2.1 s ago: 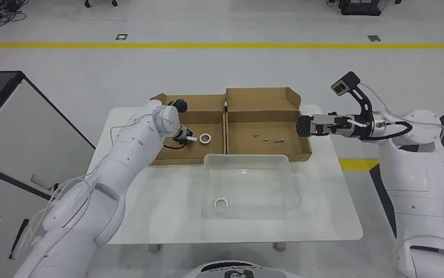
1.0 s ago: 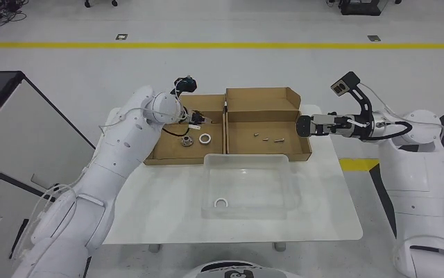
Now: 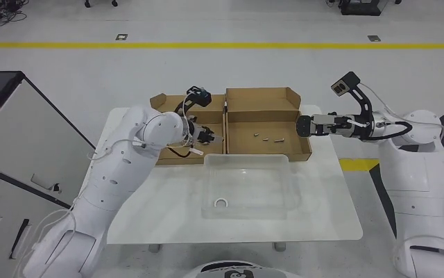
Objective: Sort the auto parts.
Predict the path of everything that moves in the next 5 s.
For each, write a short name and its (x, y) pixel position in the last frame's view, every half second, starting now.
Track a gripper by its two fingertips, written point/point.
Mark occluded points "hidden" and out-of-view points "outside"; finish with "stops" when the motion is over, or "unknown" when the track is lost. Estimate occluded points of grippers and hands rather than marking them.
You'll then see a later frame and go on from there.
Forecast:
robot's left gripper: (191, 124)/(223, 141) (220, 144)/(247, 180) (228, 163)/(245, 204) (227, 175)/(237, 216) (229, 175)/(237, 215) (220, 165)/(229, 204) (219, 175)/(225, 200) (218, 186)/(222, 205) (220, 190)/(224, 208) stops

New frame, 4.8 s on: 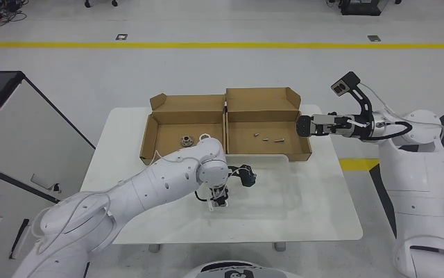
silver metal ring: (221, 204) (227, 199) (233, 194) (238, 188) (249, 169) (250, 144) (248, 117) (199, 129) (159, 124) (124, 107) (106, 106)
robot's left gripper: (219, 193)/(222, 207) (220, 198)/(222, 205) (229, 192)/(229, 192) (237, 180)/(237, 181) (248, 170)/(248, 171) (235, 138)/(235, 138) (249, 109)/(249, 109) (232, 118)/(232, 118) (159, 103)/(158, 103) (161, 93)/(161, 94) (110, 90)/(108, 91)

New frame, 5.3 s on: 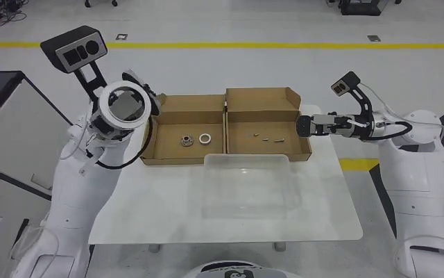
silver metal ring: (125, 105) (112, 108) (132, 113) (117, 113) (152, 112) (188, 110) (208, 111) (207, 116) (204, 119) (195, 124) (189, 130)
robot's left gripper: (146, 93)/(145, 94) (137, 94)/(136, 95) (153, 101)/(152, 101) (141, 100)/(140, 101) (109, 101)/(108, 101) (197, 101)/(196, 102) (212, 104)/(212, 105) (202, 115)/(202, 116) (204, 115)/(205, 116) (184, 121)/(184, 121) (176, 126)/(176, 127)

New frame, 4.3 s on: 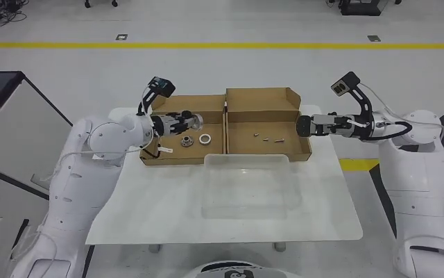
silver metal ring: (198, 122) (191, 128) (185, 133) (179, 138) (175, 143) stops
robot's left gripper: (193, 120)/(193, 120) (177, 121)/(177, 121) (174, 132)/(174, 132) (174, 136)/(174, 136) (168, 143)/(168, 143) (167, 144)/(167, 144) (153, 140)/(181, 144) (160, 125)/(192, 130) (176, 126)/(204, 144) (178, 135)/(197, 171) (177, 135)/(197, 172)

